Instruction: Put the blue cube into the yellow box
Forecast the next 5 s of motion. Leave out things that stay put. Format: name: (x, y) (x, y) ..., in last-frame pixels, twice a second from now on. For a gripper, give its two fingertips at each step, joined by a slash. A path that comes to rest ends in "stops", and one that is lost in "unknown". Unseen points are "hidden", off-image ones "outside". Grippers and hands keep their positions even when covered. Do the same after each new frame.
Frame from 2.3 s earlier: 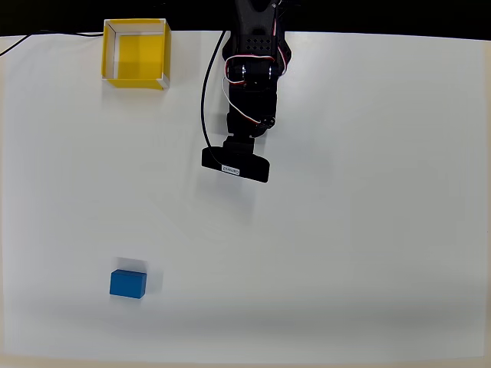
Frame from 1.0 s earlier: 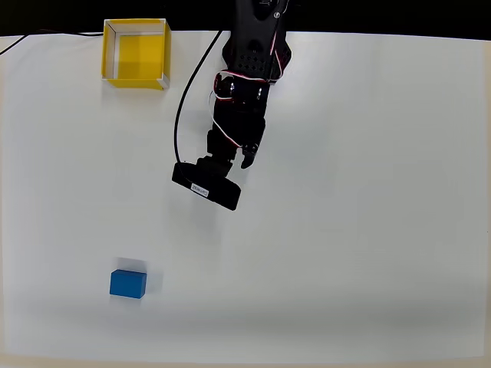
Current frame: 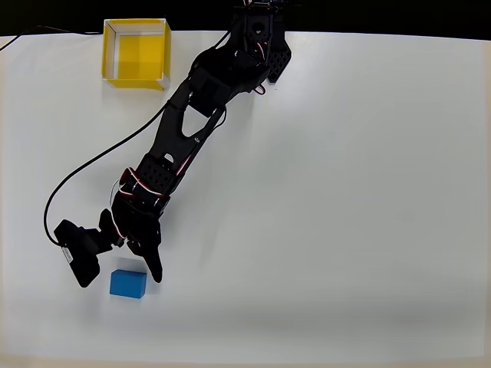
blue cube: (128, 284) (128, 284) (128, 284) (128, 284) (128, 284) (126, 284) (122, 289) (121, 296) (123, 300) (110, 315) (102, 312)
gripper: (123, 246)/(152, 282) (110, 266)/(154, 292) (104, 275)/(149, 301) (101, 280)/(146, 306) (107, 281)/(147, 303) (106, 283)/(139, 301) (104, 285)/(133, 299) (107, 284)/(134, 297) (110, 286)/(137, 299) (96, 302)/(126, 315) (87, 300)/(119, 315)

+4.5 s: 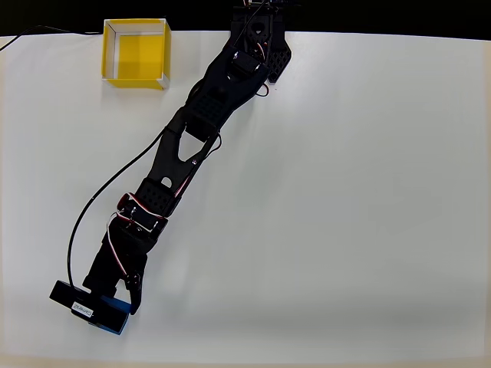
blue cube: (110, 315) (102, 312) (71, 247) (62, 138) (71, 59) (102, 43) (118, 44) (123, 46) (127, 46) (132, 45) (136, 45)
gripper: (96, 302)/(126, 315) (87, 300)/(119, 315) (60, 230)/(90, 255) (36, 107)/(49, 140) (74, 42)/(76, 75) (110, 23)/(107, 55) (128, 29)/(122, 59) (132, 33)/(126, 63) (132, 33)/(126, 70) (150, 34)/(149, 55) (152, 95)/(152, 96)

